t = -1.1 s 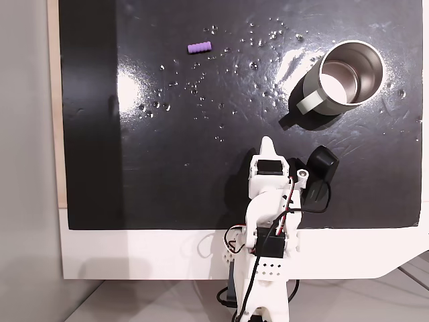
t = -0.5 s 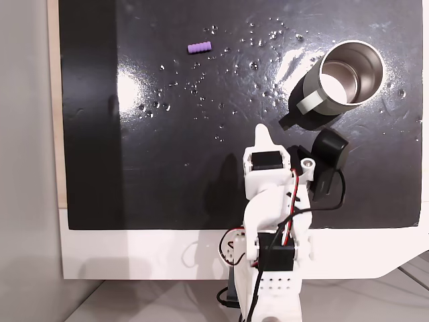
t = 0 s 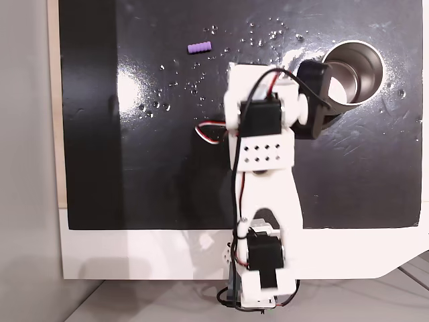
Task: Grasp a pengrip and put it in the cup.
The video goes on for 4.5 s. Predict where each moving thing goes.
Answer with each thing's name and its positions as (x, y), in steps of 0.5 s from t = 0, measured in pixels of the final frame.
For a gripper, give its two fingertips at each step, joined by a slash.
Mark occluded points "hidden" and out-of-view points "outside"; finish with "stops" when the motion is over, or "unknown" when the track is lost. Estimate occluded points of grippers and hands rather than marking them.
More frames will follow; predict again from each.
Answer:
purple pen grip: (199, 48) (199, 48) hidden hidden hidden hidden hidden hidden (343, 101) (361, 87)
gripper: (242, 86)/(242, 86) (231, 66)/(231, 66) (231, 43)/(231, 43) (206, 45)/(207, 30) (204, 55)/(202, 37) (206, 66)/(206, 65) (222, 60)/(222, 59) (271, 105)/(271, 104) (354, 108)/(354, 107) (371, 80)/(371, 79)

